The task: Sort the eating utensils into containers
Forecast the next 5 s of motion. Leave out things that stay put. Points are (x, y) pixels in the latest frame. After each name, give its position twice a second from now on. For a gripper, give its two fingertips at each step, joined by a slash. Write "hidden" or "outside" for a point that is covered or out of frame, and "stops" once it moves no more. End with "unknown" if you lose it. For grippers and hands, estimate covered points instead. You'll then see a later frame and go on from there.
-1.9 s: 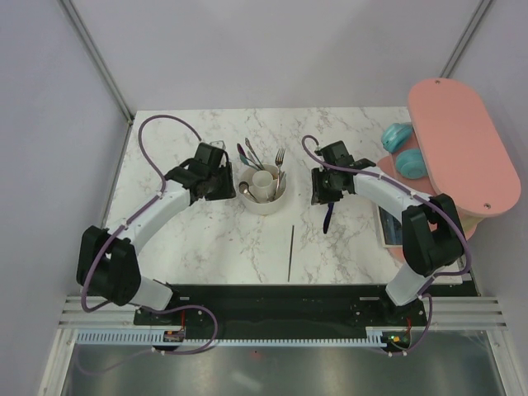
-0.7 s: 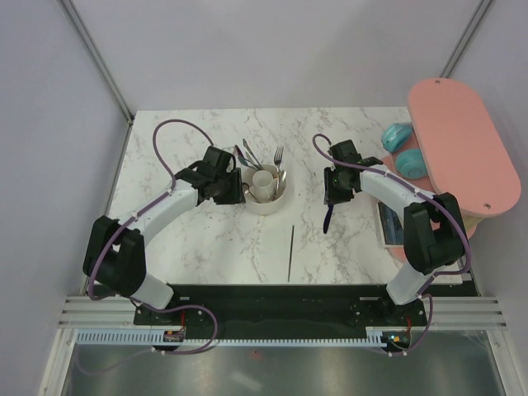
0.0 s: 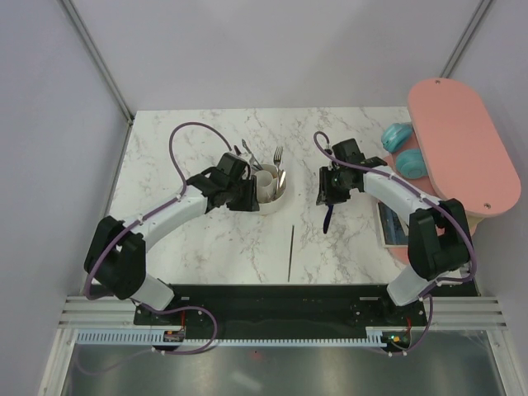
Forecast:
thin metal chopstick: (290, 253) (290, 253) (290, 253) (290, 253) (290, 253) (290, 246) (289, 227) (288, 207) (280, 189) (257, 177) (246, 173)
robot's left gripper: (250, 208)/(258, 208) (244, 196)/(253, 197) (223, 197)/(233, 196) (218, 204)/(228, 204) (211, 210)/(220, 209) (211, 212)/(220, 211) (217, 210)/(227, 210) (220, 198)/(229, 197) (212, 194)/(221, 192) (212, 195)/(221, 193) (209, 197)/(218, 195)
robot's right gripper: (317, 203)/(324, 203) (301, 230)/(311, 228) (290, 245)/(301, 243) (286, 237)/(295, 236) (288, 237)/(294, 237) (292, 240)/(292, 240) (298, 235)/(298, 235) (294, 194)/(294, 194) (272, 171)/(272, 171) (246, 161)/(246, 161) (238, 160)/(238, 160)

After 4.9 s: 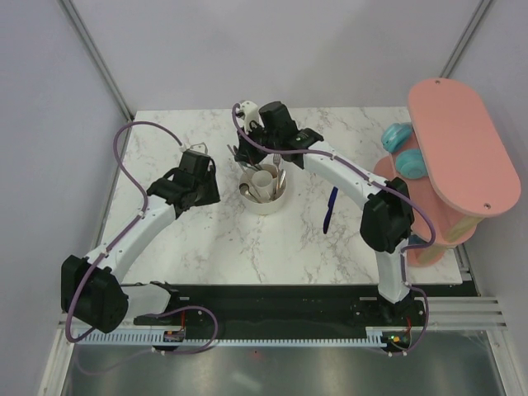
thin metal chopstick: (244, 172) (253, 184) (253, 185) stops
dark blue knife: (331, 206) (331, 206) (331, 206) (331, 206) (331, 206) (331, 206) (329, 206) (325, 208) (323, 212) stops
robot's left gripper: (209, 197)/(218, 195) (209, 197)/(218, 195) (210, 198)/(218, 197) (211, 199)/(220, 197) (222, 192)/(233, 190) (226, 192)/(235, 190) (222, 199)/(232, 197) (221, 199)/(231, 198) (225, 200)/(234, 199) (234, 189)/(243, 188) (237, 190)/(245, 189)
robot's right gripper: (237, 158)/(237, 158) (251, 180)/(251, 180) (254, 182)/(257, 180) (261, 180)/(267, 175) (302, 167)/(315, 164) (321, 201)/(337, 200) (322, 214)/(338, 213) (327, 209)/(327, 209) (321, 213)/(321, 213) (319, 213)/(325, 213) (316, 213)/(325, 213)

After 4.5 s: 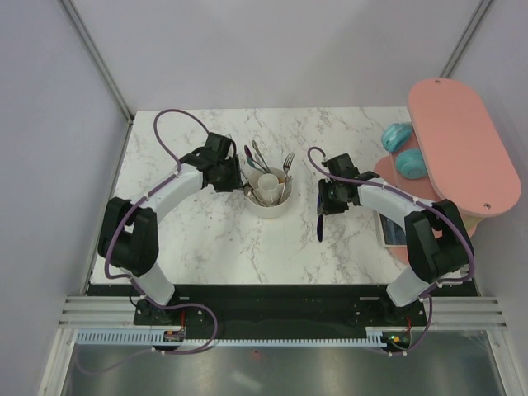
robot's left gripper: (234, 189)/(243, 188) (237, 190)/(245, 189) (236, 204)/(245, 202) (235, 204)/(244, 203) (235, 206)/(244, 205) (243, 215)/(252, 214) (233, 208)/(243, 206) (228, 196)/(238, 194) (228, 193)/(238, 190) (226, 193)/(236, 191) (225, 197)/(235, 194)

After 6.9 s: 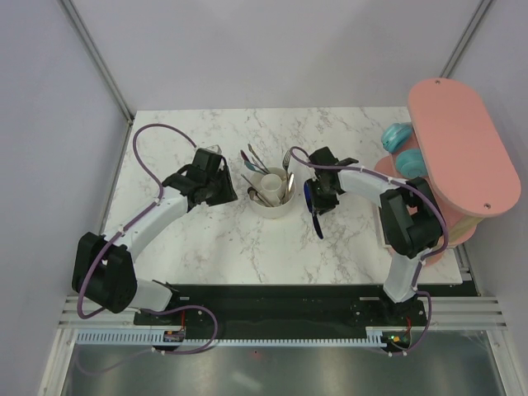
dark blue knife: (313, 210) (312, 210) (312, 210) (312, 210) (312, 210) (313, 211) (316, 213) (320, 216) (322, 218) (320, 217) (317, 216)
robot's left gripper: (227, 199)/(236, 197) (227, 199)/(236, 197) (223, 207)/(232, 204) (224, 214)/(233, 212) (229, 214)/(238, 212) (230, 211)/(238, 209) (230, 215)/(238, 213) (233, 212)/(241, 210) (237, 205)/(245, 203) stops
robot's right gripper: (314, 214)/(319, 213) (313, 211)/(318, 211) (311, 201)/(317, 201) (308, 202)/(320, 202) (312, 220)/(324, 219) (312, 214)/(318, 213) (315, 213)/(315, 213) (320, 215)/(320, 215) (317, 221)/(325, 220) stops

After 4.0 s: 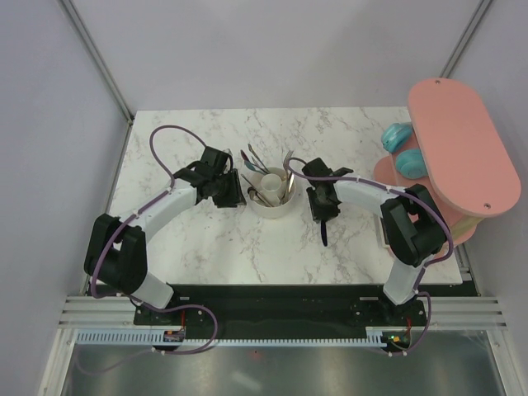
dark blue knife: (323, 218) (320, 217) (317, 216) (315, 215) stops
robot's left gripper: (237, 205)/(245, 203) (237, 207)/(244, 205) (237, 207)/(244, 205) (237, 207)/(244, 205) (235, 210)/(243, 209) (234, 213)/(242, 211) stops
robot's right gripper: (317, 221)/(325, 220) (321, 220)/(322, 219) (321, 220)/(321, 220) (312, 217)/(312, 217) (316, 218)/(321, 218) (314, 216)/(321, 216) (309, 211)/(316, 211) (312, 225)/(318, 224) (307, 213)/(314, 212) (310, 220)/(317, 219) (310, 221)/(317, 220)

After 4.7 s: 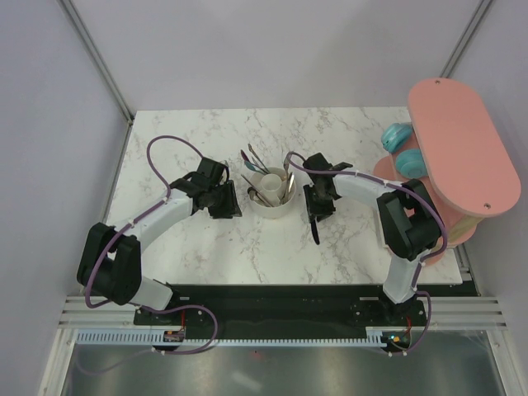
dark blue knife: (312, 216) (312, 216) (311, 216) (309, 217) (310, 220) (313, 223) (315, 226) stops
robot's left gripper: (233, 216)/(241, 214) (233, 217)/(241, 215) (233, 217)/(241, 215) (233, 217)/(241, 215) (233, 218)/(240, 216) (238, 231)/(247, 229) (258, 243)/(266, 244) (260, 227)/(269, 227) (266, 219)/(274, 219) (262, 232)/(270, 232) (268, 224)/(277, 225)
robot's right gripper: (310, 221)/(317, 221) (310, 221)/(317, 220) (306, 214)/(313, 213) (307, 221)/(313, 221) (310, 221)/(310, 221) (320, 234)/(320, 234) (321, 230)/(326, 230) (313, 229)/(316, 229) (309, 217)/(320, 216) (310, 217)/(320, 217) (313, 217)/(324, 217)

